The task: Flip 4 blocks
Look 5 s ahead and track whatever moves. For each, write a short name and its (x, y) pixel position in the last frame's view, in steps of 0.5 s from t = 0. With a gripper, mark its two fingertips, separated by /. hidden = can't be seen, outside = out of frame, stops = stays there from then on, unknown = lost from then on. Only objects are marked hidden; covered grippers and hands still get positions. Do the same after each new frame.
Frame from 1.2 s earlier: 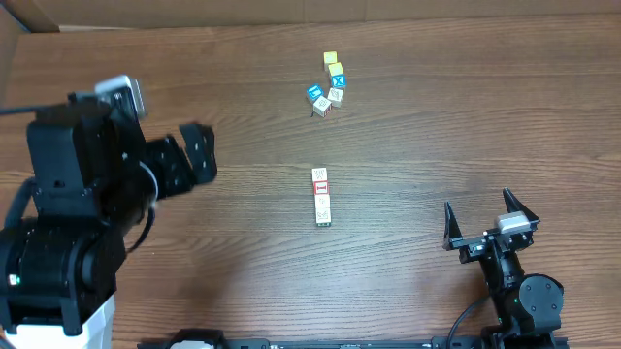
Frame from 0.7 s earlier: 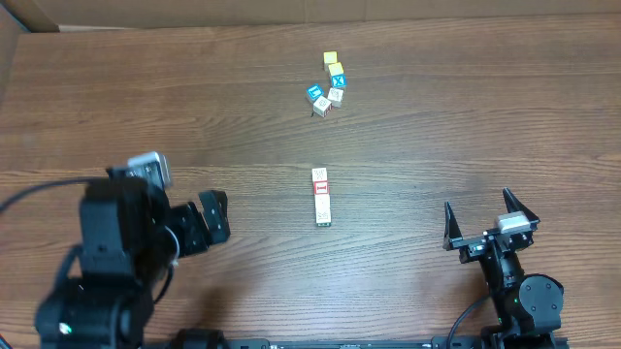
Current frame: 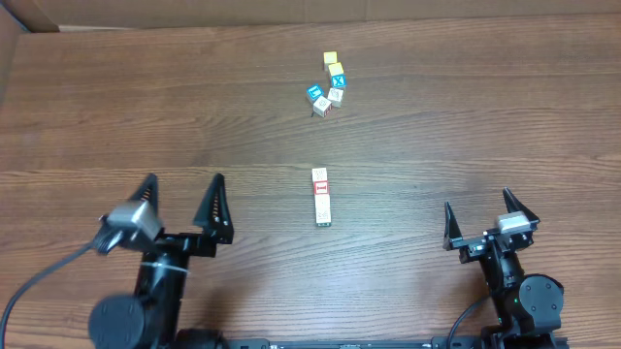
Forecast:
robot's left gripper: (157, 174)/(214, 175) (128, 200)/(197, 218) (144, 193)/(208, 209) (169, 188)/(224, 198) (190, 206)/(237, 204) stops

